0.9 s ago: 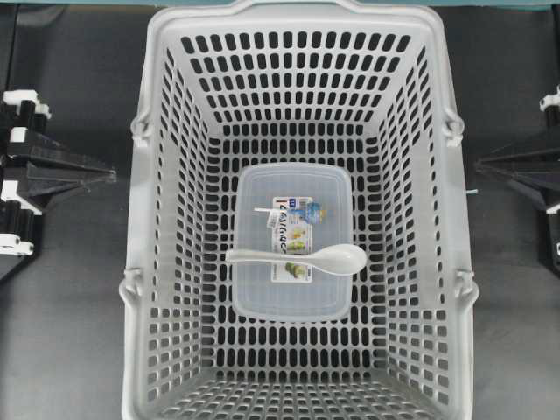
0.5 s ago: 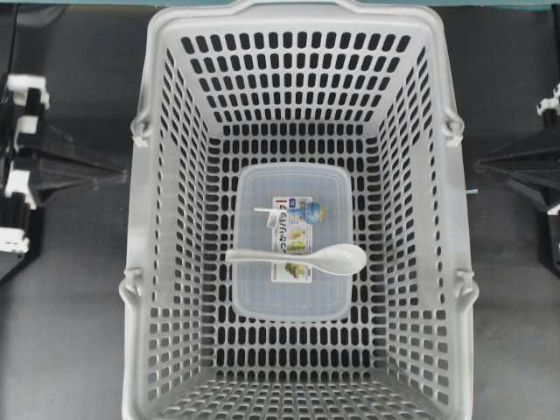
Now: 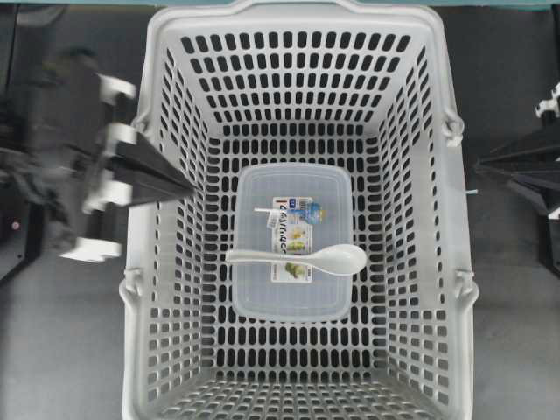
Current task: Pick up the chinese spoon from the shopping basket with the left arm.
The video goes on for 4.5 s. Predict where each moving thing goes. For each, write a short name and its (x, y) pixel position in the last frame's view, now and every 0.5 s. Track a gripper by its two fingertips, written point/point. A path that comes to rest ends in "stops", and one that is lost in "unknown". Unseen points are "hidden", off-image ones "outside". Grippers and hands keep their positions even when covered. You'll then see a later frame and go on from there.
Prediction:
white chinese spoon: (304, 259) (304, 259) hidden hidden (304, 259) (307, 245) (310, 230) (312, 218) stops
robot's left gripper: (195, 188)/(194, 195) (259, 202)/(253, 260) (304, 238)/(295, 300) (300, 243)/(292, 301) (288, 258)/(287, 271) (294, 233)/(293, 248) (303, 214)/(302, 231) (304, 207)/(304, 224) stops
robot's right gripper: (486, 175)/(484, 154) (489, 197)/(482, 132) stops

